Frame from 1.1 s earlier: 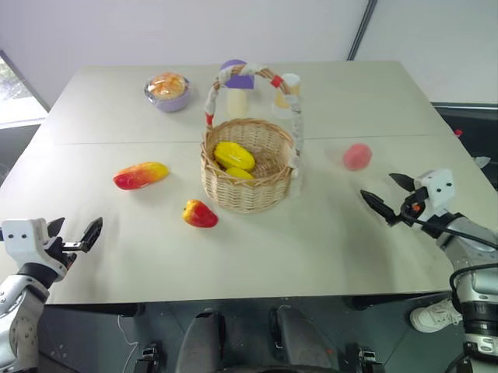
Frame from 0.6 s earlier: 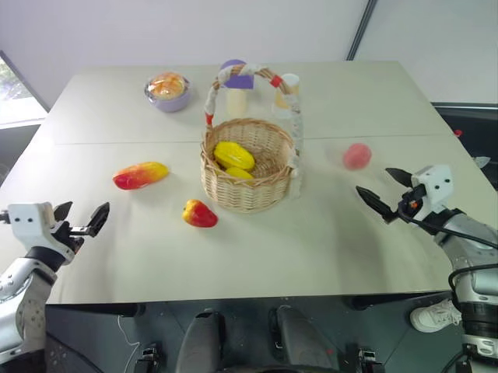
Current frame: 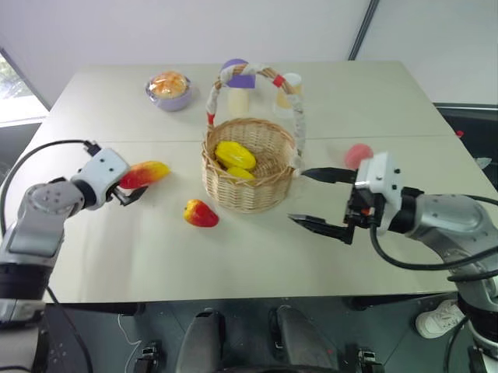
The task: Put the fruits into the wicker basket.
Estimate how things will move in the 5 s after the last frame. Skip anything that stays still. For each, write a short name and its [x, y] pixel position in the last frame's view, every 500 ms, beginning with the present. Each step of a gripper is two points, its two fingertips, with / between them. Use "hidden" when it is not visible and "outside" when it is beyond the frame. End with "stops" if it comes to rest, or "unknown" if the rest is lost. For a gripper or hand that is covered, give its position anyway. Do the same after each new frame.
red and yellow mango: [141, 176] [157, 165] [178, 151] [238, 142] [268, 159] stops
red and yellow wax apple: [200, 214] [200, 214] [200, 214] [200, 214] [200, 214] [200, 214] [207, 201] [230, 123] [252, 160] [260, 165] [260, 165]
left gripper: [131, 170]/[148, 186] [150, 155]/[168, 173] [170, 140]/[189, 159] [206, 118]/[225, 140] [187, 123]/[207, 147] [188, 196]/[203, 221] [197, 190]/[212, 209] [216, 113]/[235, 131] [232, 131]/[251, 160] [239, 167]/[255, 201] [223, 169]/[241, 201]
right gripper: [300, 173]/[288, 216] [292, 174]/[279, 219] [292, 173]/[279, 216] [290, 165]/[275, 207] [287, 162]/[270, 204] [273, 165]/[259, 209] [272, 165]/[258, 207] [277, 158]/[261, 200] [345, 150]/[324, 177] [364, 146]/[349, 150] [359, 149]/[342, 161]

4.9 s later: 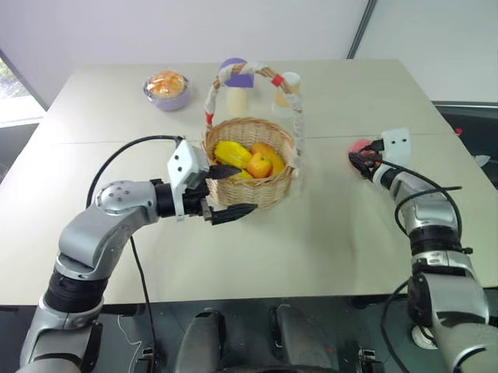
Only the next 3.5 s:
red and yellow mango: [266, 162] [266, 162] [266, 162] [266, 162] [266, 162] [331, 138] [397, 144] [433, 147]
red and yellow wax apple: [260, 165] [260, 165] [260, 165] [260, 165] [260, 165] [321, 140] [385, 148] [420, 152]
pink peach: [362, 153] [312, 158] [245, 147] [228, 161] [231, 161] [289, 132] [362, 128] [403, 125]
wicker basket: [251, 155] [251, 155] [251, 155] [251, 155] [253, 154] [318, 127] [386, 132] [425, 135]
yellow starfruit: [233, 154] [233, 154] [233, 154] [233, 152] [236, 152] [296, 127] [371, 130] [413, 130]
smooth yellow fruit: [240, 176] [240, 176] [240, 176] [240, 176] [240, 176] [301, 148] hidden hidden
left gripper: [242, 170]/[258, 205] [188, 167]/[208, 194] [193, 169]/[213, 198] [207, 173]/[226, 204] [215, 173]/[232, 203] [222, 173]/[238, 203] [218, 169]/[235, 196] [204, 169]/[223, 189]
right gripper: [363, 147]/[349, 155] [318, 144]/[297, 167] [262, 132]/[240, 161] [298, 156]/[279, 194] [300, 140]/[282, 151] [371, 123]/[354, 123] [437, 137]/[419, 135] [475, 158]/[449, 160]

